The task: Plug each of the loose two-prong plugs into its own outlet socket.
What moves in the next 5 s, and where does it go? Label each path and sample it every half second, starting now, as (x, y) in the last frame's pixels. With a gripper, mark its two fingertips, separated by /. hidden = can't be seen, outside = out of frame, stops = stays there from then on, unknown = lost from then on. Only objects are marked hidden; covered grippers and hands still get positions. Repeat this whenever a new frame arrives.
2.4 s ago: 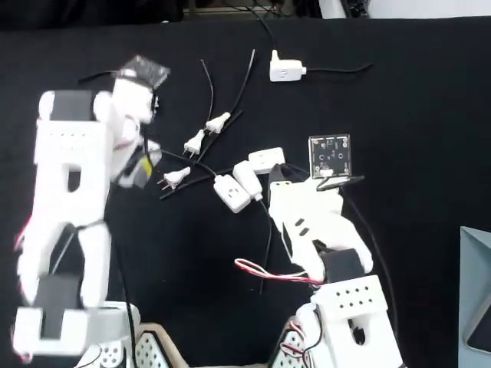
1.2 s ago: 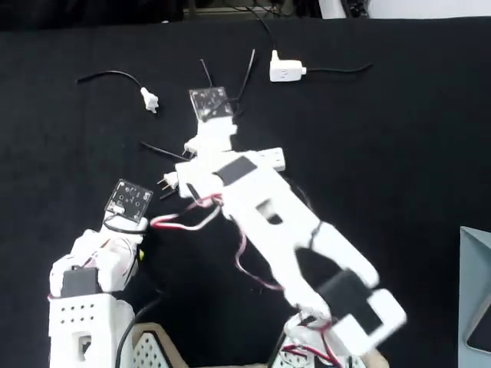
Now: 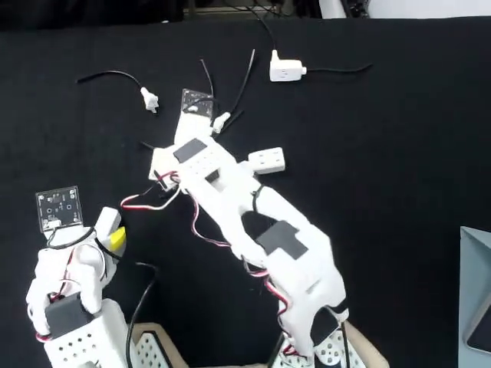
white two-prong plug with black cord: (176, 178) (175, 178) (171, 179) (170, 179) (170, 179) (170, 179) (165, 186) (169, 193) (197, 220) (227, 245) (235, 247)
white two-prong plug with black cord: hidden hidden hidden (184, 137) (184, 137) (184, 137) hidden hidden (172, 133) stops
right gripper: (170, 161)/(196, 149) (170, 159)/(192, 148) (175, 161)/(193, 150) (181, 168)/(198, 158) (176, 170)/(196, 159) (159, 174)/(182, 164) (155, 177)/(172, 170) (160, 180)/(174, 174) (185, 206)/(198, 199) (213, 231)/(225, 223) (220, 235)/(233, 226)

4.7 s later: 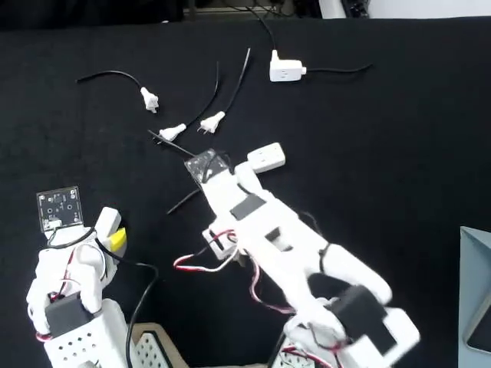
white two-prong plug with black cord: (236, 250) (235, 245) (228, 246) (226, 217) (223, 189) hidden hidden hidden hidden hidden hidden
left gripper: (124, 228)/(95, 221) (124, 228)/(95, 221) (126, 229)/(96, 222) (138, 212)/(96, 213) (150, 194)/(95, 204) (169, 201)/(114, 204) (187, 207)/(133, 205) (206, 214)/(152, 205) (166, 193)/(115, 194) (145, 217)/(100, 213) (131, 238)/(96, 227)
right gripper: (222, 238)/(234, 229) (219, 233)/(232, 225) (214, 237)/(226, 228) (215, 212)/(228, 204) (216, 186)/(230, 180) (213, 200)/(226, 193) (210, 213)/(222, 205) (206, 227)/(219, 218) (212, 224)/(224, 215) (222, 217)/(234, 209) (222, 217)/(235, 209)

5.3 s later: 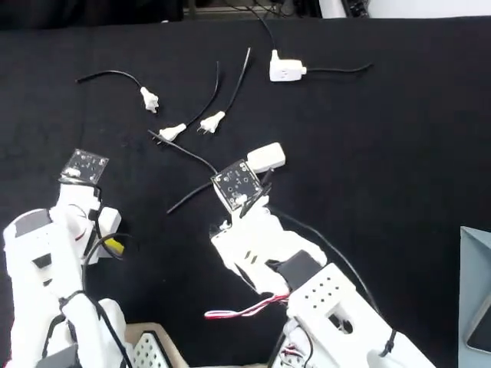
white outlet socket with black cord: (105, 226) hidden (176, 247) (177, 247) (178, 248) (179, 249) (186, 255) (181, 251) (180, 250) (189, 255) (185, 255)
left gripper: (123, 251)/(94, 236) (135, 245)/(113, 232) (168, 260)/(147, 242) (184, 264)/(160, 247) (179, 249)/(153, 238) (179, 248)/(153, 238) (200, 277)/(176, 252) (185, 255)/(159, 239) (178, 247)/(152, 234) (196, 281)/(176, 255) (191, 263)/(168, 243)
right gripper: (222, 218)/(235, 209) (226, 218)/(239, 209) (231, 216)/(243, 208) (232, 215)/(245, 208) (232, 215)/(245, 208) (232, 215)/(245, 208) (232, 215)/(245, 208) (237, 214)/(249, 206) (242, 212)/(255, 204) (251, 205)/(265, 199) (251, 205)/(265, 199)

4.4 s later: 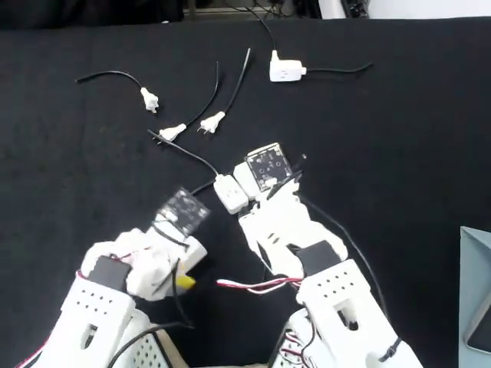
white outlet socket with black cord: (189, 255) (185, 255) (184, 255) (184, 255) (188, 261) (194, 268) (194, 268) (194, 270) (190, 256) (186, 242) (185, 244)
left gripper: (195, 283)/(175, 257) (196, 269)/(173, 246) (181, 250)/(157, 236) (190, 265)/(169, 246) (185, 252)/(161, 239) (198, 274)/(176, 254) (205, 285)/(185, 259) (198, 287)/(183, 262) (199, 273)/(179, 250) (196, 247)/(164, 232) (164, 202)/(112, 209)
right gripper: (251, 205)/(265, 199) (251, 205)/(265, 199) (251, 205)/(265, 199) (251, 205)/(265, 199) (251, 205)/(265, 199) (251, 205)/(265, 199) (251, 205)/(265, 199) (251, 205)/(265, 199) (251, 205)/(265, 199) (243, 209)/(257, 202) (207, 222)/(219, 213)

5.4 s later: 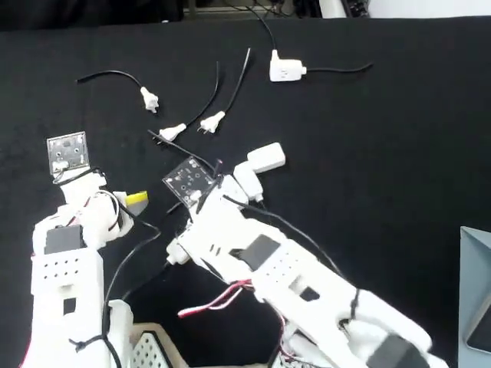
white outlet socket with black cord: (185, 244) (185, 244) (184, 245) (180, 249) (180, 249) (181, 249) (180, 252) (180, 253) (187, 248) (194, 242) (193, 247)
right gripper: (186, 227)/(198, 217) (190, 225)/(202, 215) (192, 224)/(204, 214) (189, 226)/(200, 216) (189, 226)/(201, 216) (188, 230)/(200, 220) (185, 233)/(197, 223) (184, 235)/(195, 225) (191, 234)/(202, 224) (198, 232)/(209, 222) (199, 235)/(211, 225)

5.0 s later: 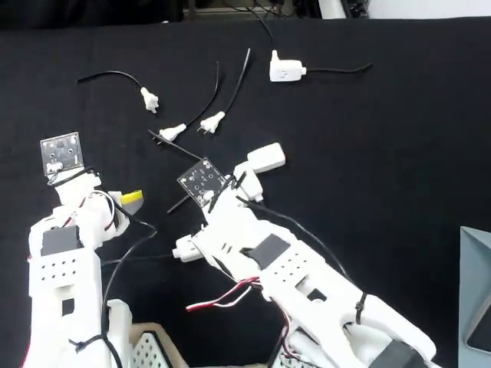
white outlet socket with black cord: (193, 247) (214, 213) (234, 179) (305, 113) (306, 97) (315, 107) stops
left gripper: (142, 193)/(91, 209) (142, 194)/(91, 210) (143, 195)/(92, 212) (130, 193)/(80, 212) (130, 193)/(80, 212) (132, 193)/(81, 211) (143, 182)/(95, 194) (174, 145)/(136, 143) (212, 123)/(182, 121) (222, 120)/(197, 116) (225, 123)/(202, 117)
right gripper: (199, 235)/(211, 225) (224, 200)/(237, 192) (249, 166)/(262, 160) (322, 102)/(337, 102) (319, 91)/(334, 91) (315, 93)/(337, 95) (305, 151)/(330, 152) (308, 170)/(335, 174) (318, 169)/(344, 175) stops

